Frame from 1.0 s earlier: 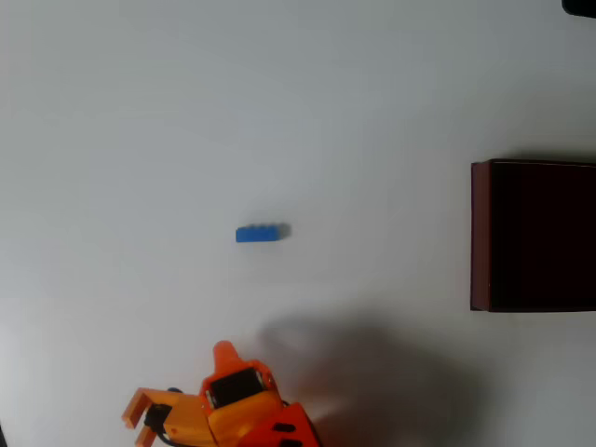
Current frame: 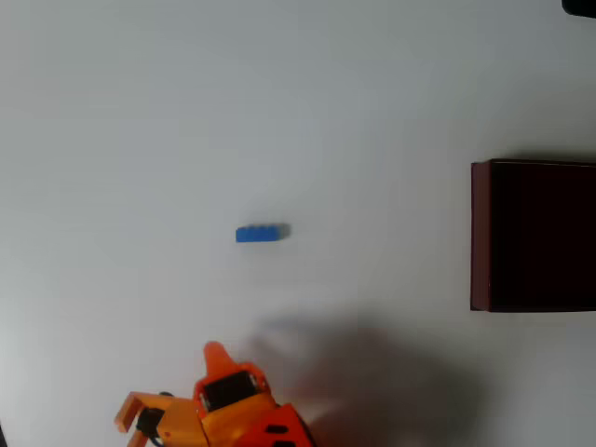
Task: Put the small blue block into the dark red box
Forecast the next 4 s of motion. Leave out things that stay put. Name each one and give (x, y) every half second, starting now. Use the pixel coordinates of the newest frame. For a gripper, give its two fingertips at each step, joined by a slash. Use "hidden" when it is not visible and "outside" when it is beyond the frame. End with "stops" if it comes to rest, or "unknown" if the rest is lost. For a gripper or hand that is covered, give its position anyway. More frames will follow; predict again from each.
orange gripper: (211, 342)/(217, 353) (200, 294)/(213, 336) (214, 233)/(232, 289) (227, 211)/(241, 267) (246, 212)/(253, 253) (279, 226)/(279, 247) (359, 233)/(349, 259) (438, 241)/(419, 270) (502, 247)/(475, 279)

